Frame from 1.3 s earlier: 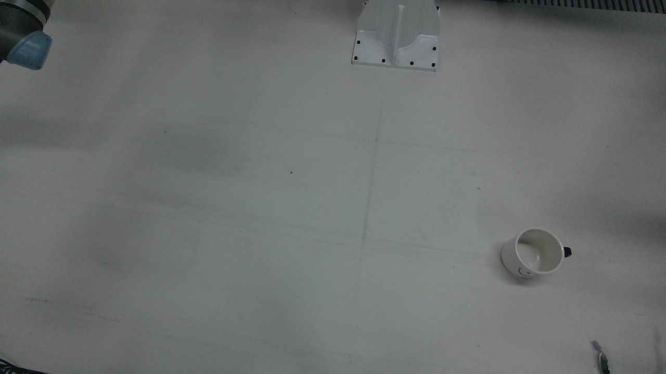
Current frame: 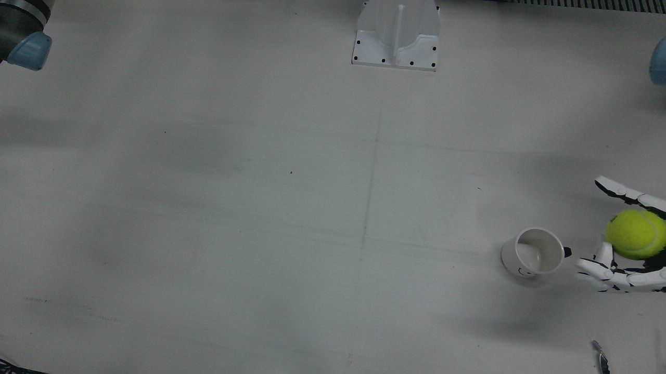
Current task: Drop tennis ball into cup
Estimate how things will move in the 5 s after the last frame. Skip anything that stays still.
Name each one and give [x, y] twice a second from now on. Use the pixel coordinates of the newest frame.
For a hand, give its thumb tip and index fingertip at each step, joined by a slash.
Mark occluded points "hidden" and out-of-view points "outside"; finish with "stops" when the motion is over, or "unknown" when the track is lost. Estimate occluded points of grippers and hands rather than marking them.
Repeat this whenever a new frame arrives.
yellow tennis ball: [636, 234] [580, 225] [574, 226] [582, 229] [590, 232] [590, 232] [589, 231] [591, 226] [590, 224] [581, 229] [572, 235]
five-fingered robot hand: [597, 181]/[579, 264] [550, 179]/[529, 250] [547, 190]/[533, 267] [557, 204]/[552, 291] [566, 218]/[571, 315] [566, 218]/[567, 311] [565, 216]/[559, 300] [568, 213]/[549, 282] [571, 212]/[545, 273] [577, 218]/[554, 289] [583, 224]/[563, 306]

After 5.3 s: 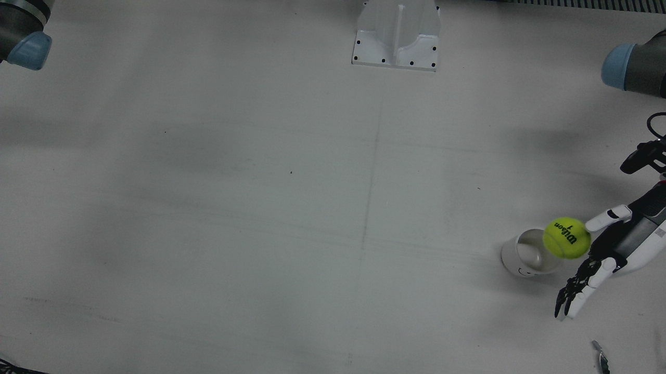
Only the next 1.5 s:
yellow tennis ball: [566, 238] [554, 244] [542, 251] [531, 257]

